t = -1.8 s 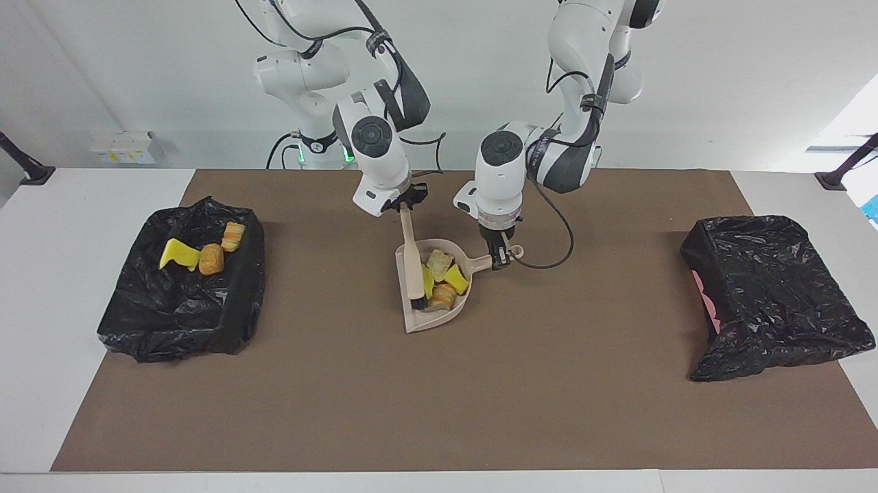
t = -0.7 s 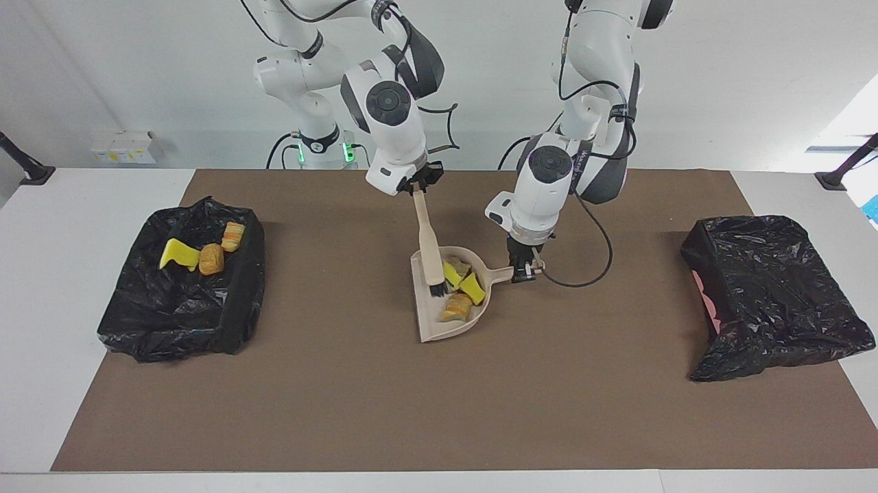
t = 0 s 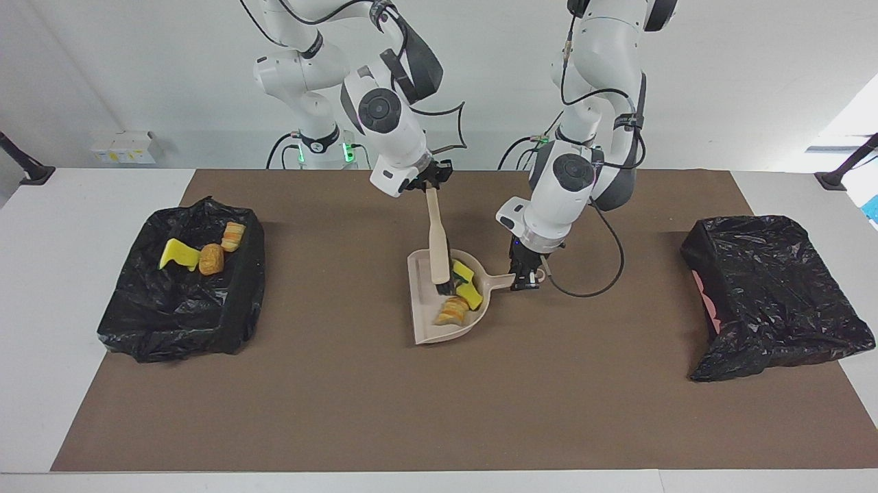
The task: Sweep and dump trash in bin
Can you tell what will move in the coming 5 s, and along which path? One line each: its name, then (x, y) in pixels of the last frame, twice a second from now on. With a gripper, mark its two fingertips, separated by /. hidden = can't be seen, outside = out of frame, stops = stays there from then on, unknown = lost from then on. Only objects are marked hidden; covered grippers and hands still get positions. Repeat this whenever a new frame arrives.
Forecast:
beige dustpan: (454, 294) (460, 296) (465, 297) (500, 302) (545, 297) (604, 282) (666, 265) (718, 252) (763, 249) (805, 258) (840, 266)
beige hand brush: (438, 240) (420, 246) (403, 252) (409, 236) (438, 208) (460, 196) stops
yellow and green sponge: (461, 273) (453, 279) (445, 286) (478, 291) (524, 286) (582, 271) (643, 256) (693, 244) (735, 241) (769, 251) (734, 266)
yellow sponge piece: (469, 296) (474, 296) (479, 297) (514, 304) (559, 301) (617, 288) (679, 272) (732, 258) (779, 251) (822, 254) (821, 266)
pale ridged bread piece: (457, 279) (461, 278) (465, 277) (499, 283) (545, 279) (603, 265) (664, 249) (716, 235) (758, 231) (792, 236) (763, 259)
golden croissant piece: (451, 312) (456, 314) (461, 315) (494, 321) (539, 318) (597, 304) (659, 288) (712, 273) (760, 269) (801, 276) (806, 291)
robot's left gripper: (512, 278)/(515, 289) (515, 280)/(518, 291) (522, 282)/(525, 294) (558, 293)/(561, 305) (609, 291)/(613, 304) (668, 280)/(671, 292) (734, 263)/(738, 275) (789, 245)/(794, 258) (846, 230)/(852, 242) outside outside
robot's right gripper: (426, 189)/(436, 187) (405, 205)/(416, 204) (395, 203)/(406, 202) (395, 191)/(406, 191) (436, 156)/(446, 155) (454, 151)/(463, 150) (455, 162)/(463, 162) (455, 163)/(466, 163) (445, 182)/(474, 185) (377, 223)/(412, 232) (296, 213)/(337, 220)

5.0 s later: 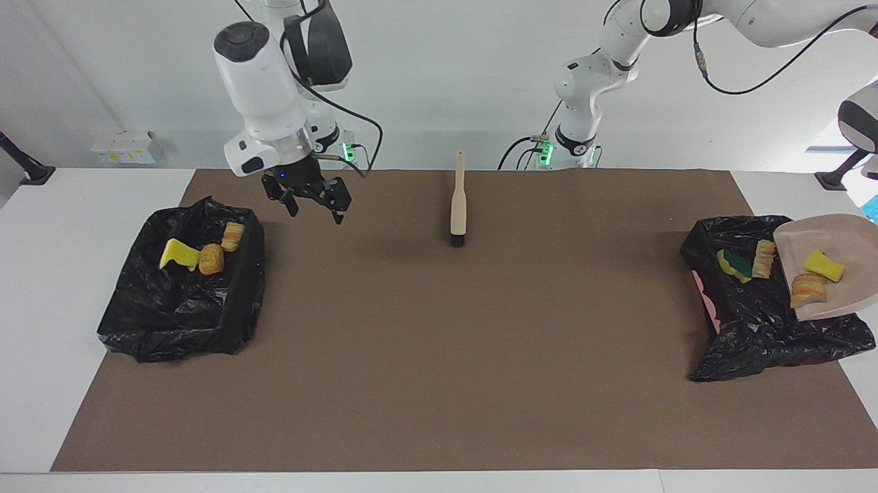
beige dustpan: (840, 266) (853, 267) (860, 263) (817, 263) (734, 265) (649, 266) (576, 269) (520, 281) (461, 304) (460, 312) (461, 314)
yellow sponge piece: (823, 266) (785, 283) (792, 285) hidden hidden (793, 285) stops
golden croissant piece: (808, 290) (755, 294) (768, 300) hidden hidden (767, 300) stops
robot's left gripper: outside outside outside outside (827, 222)/(835, 236) (709, 220)/(718, 232) (615, 209)/(628, 217) (530, 215)/(543, 219) (466, 246)/(479, 248) (455, 260)/(468, 261) (459, 264)/(495, 265)
robot's right gripper: (299, 215)/(340, 222) (248, 178)/(296, 185) (243, 175)/(293, 181) (227, 158)/(277, 166) (210, 154)/(259, 165) (221, 146)/(269, 155) (219, 149)/(269, 154) stops

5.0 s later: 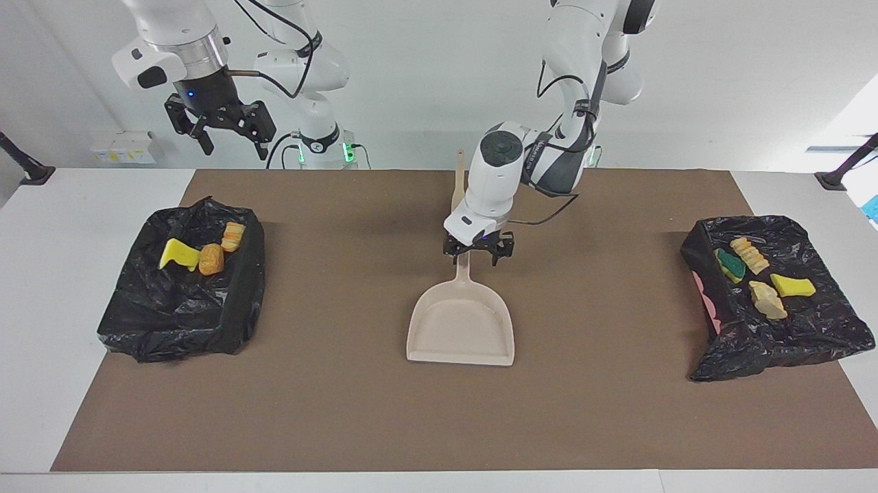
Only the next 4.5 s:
robot's left gripper: (457, 263)/(492, 264) (523, 282)/(562, 282) (611, 260)/(653, 265) (668, 227)/(711, 229) (688, 194)/(734, 195) (684, 185)/(730, 186) stops

